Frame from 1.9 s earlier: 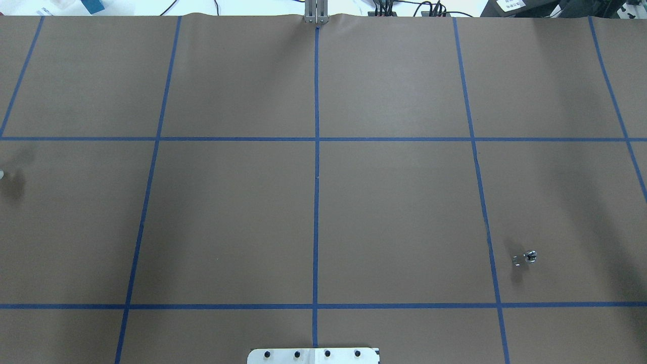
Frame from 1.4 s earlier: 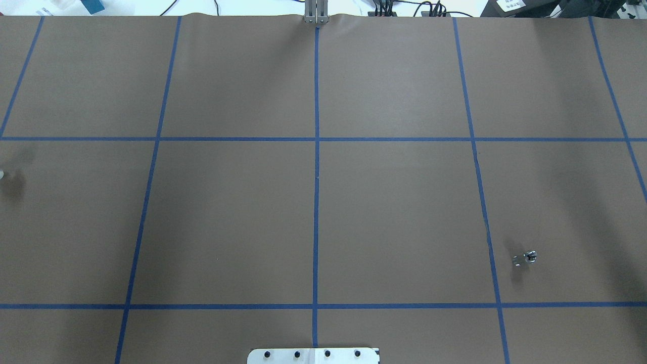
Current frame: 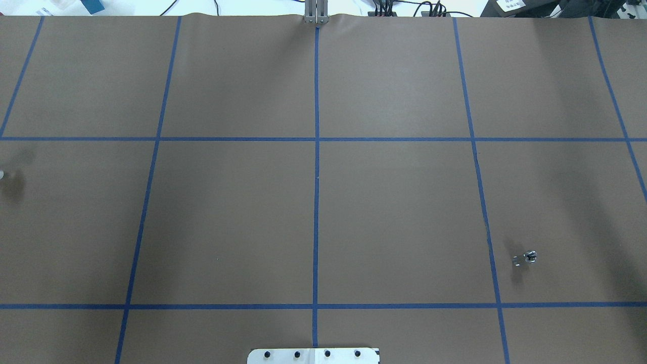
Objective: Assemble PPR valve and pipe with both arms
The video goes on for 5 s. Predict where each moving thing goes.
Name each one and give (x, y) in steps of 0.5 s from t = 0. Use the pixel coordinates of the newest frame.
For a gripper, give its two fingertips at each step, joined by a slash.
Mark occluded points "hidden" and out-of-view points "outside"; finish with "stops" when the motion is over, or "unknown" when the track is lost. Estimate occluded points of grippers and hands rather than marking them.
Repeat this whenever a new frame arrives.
white and brass PPR valve: (1, 174) (1, 174) (1, 174) (1, 174) (1, 174) (1, 174) (1, 174) (3, 170) (40, 154) (137, 153) (256, 168)
robot's left gripper: outside outside outside outside outside outside outside outside outside/(7, 142) (135, 150)/(151, 150) (241, 160)/(258, 159)

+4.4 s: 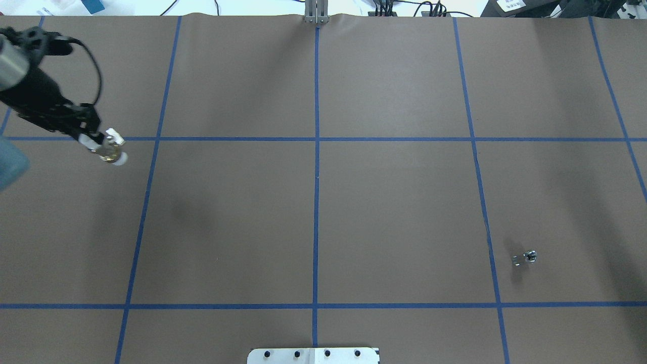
white and brass PPR valve: (107, 149) (231, 167) (314, 165) (316, 173) (316, 180) (316, 183) (317, 185) stops
robot's left gripper: (93, 142)/(109, 143) (216, 161)/(232, 161) (303, 158)/(320, 157) (313, 170)/(329, 170) (305, 174)/(320, 174) (305, 176)/(321, 176) (306, 178)/(321, 178) (306, 180)/(321, 179) (303, 180)/(324, 179) (293, 175)/(329, 174) (243, 175)/(284, 174)
robot's right gripper: outside outside outside outside outside outside outside outside outside outside (592, 177)/(630, 179)

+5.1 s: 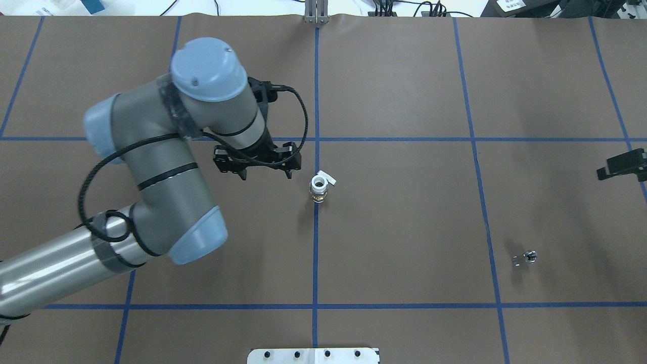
small chrome pipe fitting: (526, 258) (526, 258) (526, 258) (526, 258) (526, 258) (525, 258) (525, 258) (507, 238) (437, 190) (377, 165) (341, 163)
robot's left gripper: (234, 175)/(276, 174) (177, 168)/(219, 172) (165, 165)/(208, 169) (163, 165)/(206, 169) (162, 166)/(205, 169) (162, 166)/(205, 170) (162, 166)/(205, 170) (157, 166)/(200, 170) (129, 165)/(172, 172) (110, 161)/(153, 170) (99, 160)/(141, 170)
robot's right gripper: (583, 181)/(620, 183) (528, 217)/(567, 219) (509, 242)/(547, 244) (510, 249)/(544, 252) (512, 253)/(544, 255) (517, 254)/(539, 256) (520, 255)/(533, 256) (507, 239)/(519, 240) (428, 184)/(441, 186) (369, 160)/(381, 163) (327, 157)/(339, 161)

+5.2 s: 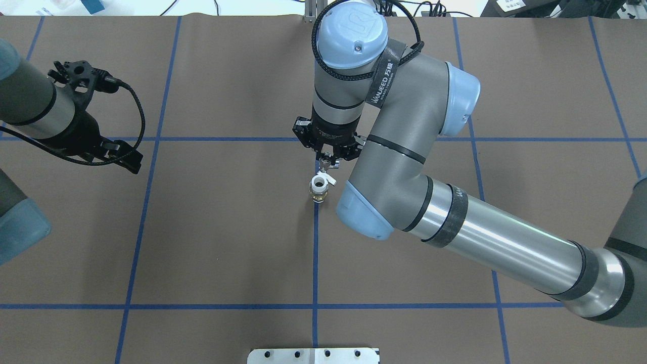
small chrome pipe fitting: (327, 163) (322, 166) (321, 174) stops
robot's right gripper: (320, 158)/(332, 161) (313, 163)/(325, 167) (315, 169)/(327, 173) stops

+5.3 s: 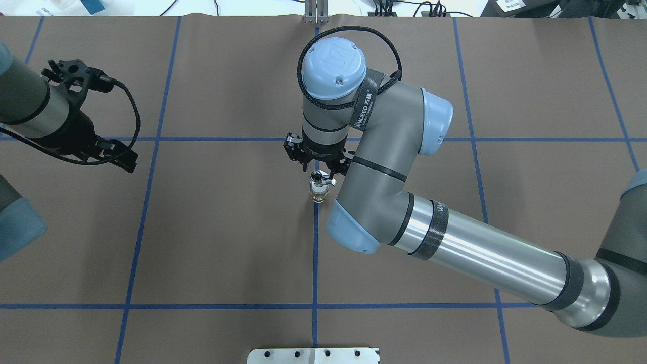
robot's left gripper: (88, 157)/(130, 168) (88, 157)/(130, 168) (78, 149)/(122, 160) (27, 145)/(72, 160) outside outside outside outside outside outside outside
robot's right gripper: (310, 170)/(328, 175) (305, 166)/(332, 174) (346, 155)/(388, 168) (437, 162)/(481, 169) (527, 162)/(572, 161) (610, 163)/outside (646, 167)/outside outside outside outside outside

